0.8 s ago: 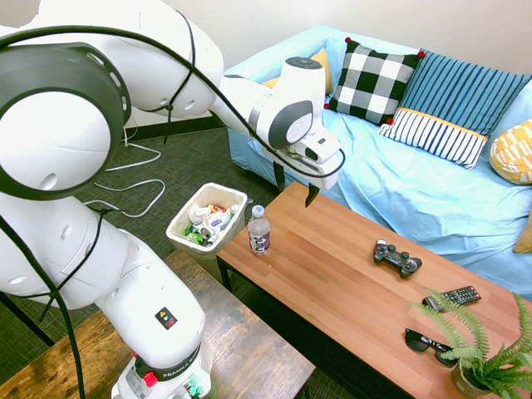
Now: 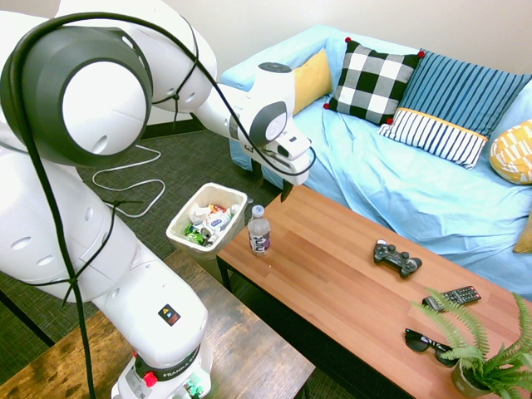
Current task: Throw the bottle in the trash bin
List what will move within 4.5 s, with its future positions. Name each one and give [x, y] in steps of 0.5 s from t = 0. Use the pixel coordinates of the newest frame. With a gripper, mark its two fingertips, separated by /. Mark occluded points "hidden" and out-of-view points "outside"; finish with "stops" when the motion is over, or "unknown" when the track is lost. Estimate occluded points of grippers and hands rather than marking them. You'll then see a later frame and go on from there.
clear plastic bottle with purple label: [258, 232] [258, 232] [259, 232] [259, 232] [259, 233] [246, 216] [233, 200] [221, 188] [217, 194] [214, 196]
gripper: [284, 199]/[263, 184] [273, 211]/[253, 198] [270, 224]/[252, 211] [270, 224]/[251, 211] [266, 222]/[254, 213] [262, 205]/[255, 201] [223, 165]/[216, 164] [216, 178]/[210, 177] [209, 186]/[203, 184] [213, 186]/[205, 184]

